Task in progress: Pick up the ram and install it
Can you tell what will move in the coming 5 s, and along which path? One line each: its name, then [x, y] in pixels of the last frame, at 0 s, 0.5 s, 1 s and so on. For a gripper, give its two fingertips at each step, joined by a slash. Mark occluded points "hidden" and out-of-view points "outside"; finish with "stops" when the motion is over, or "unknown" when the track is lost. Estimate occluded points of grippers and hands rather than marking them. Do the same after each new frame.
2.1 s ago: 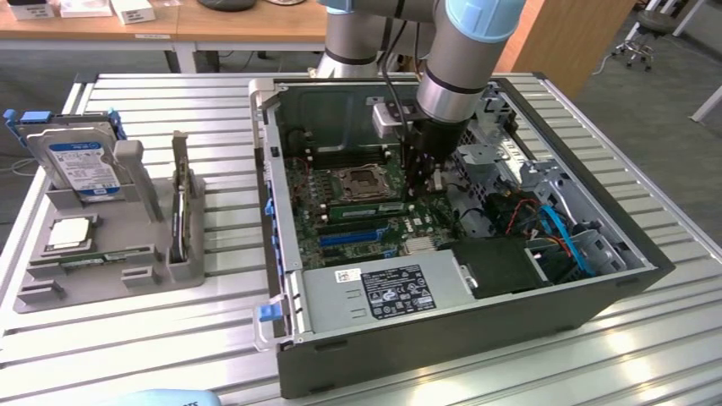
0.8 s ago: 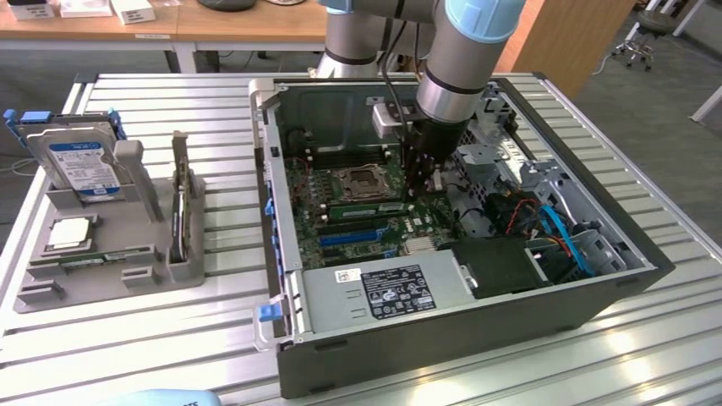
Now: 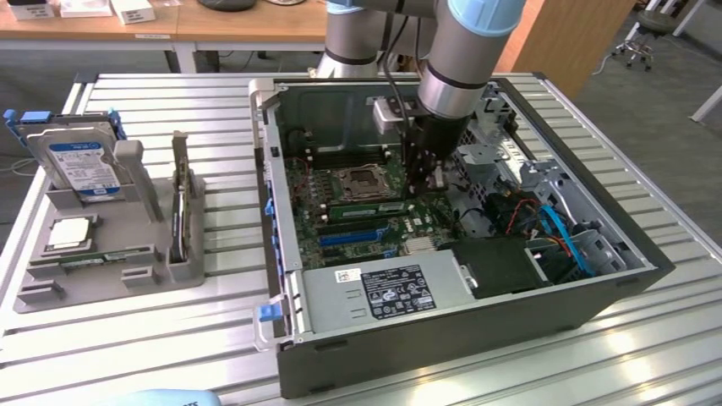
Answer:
black gripper: [410, 197]/[408, 193] [411, 194]/[410, 189] [411, 193]/[410, 188] [409, 192]/[408, 188] [401, 193]/[400, 189] [393, 195]/[392, 190] [386, 196]/[384, 191] [378, 198]/[377, 193] [371, 199]/[370, 195] [365, 200]/[364, 195] [359, 201]/[358, 196]

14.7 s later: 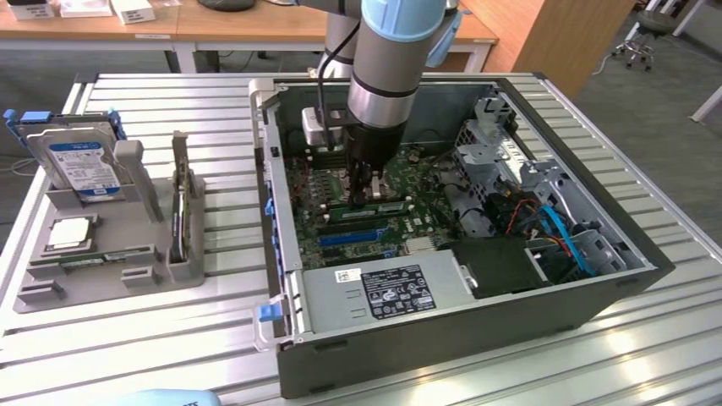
black gripper: [357, 209]/[357, 204] [357, 209]/[357, 204] [357, 209]/[357, 204] [357, 208]/[357, 204] [357, 207]/[357, 202] [357, 205]/[357, 201] [357, 202]/[357, 197] [358, 198]/[358, 193] stops

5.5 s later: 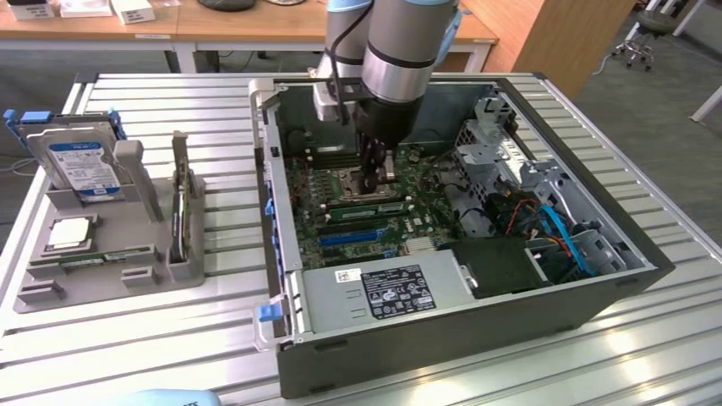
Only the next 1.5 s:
black gripper: [367, 194]/[365, 189] [373, 193]/[372, 189] [378, 193]/[377, 188] [383, 192]/[382, 187]

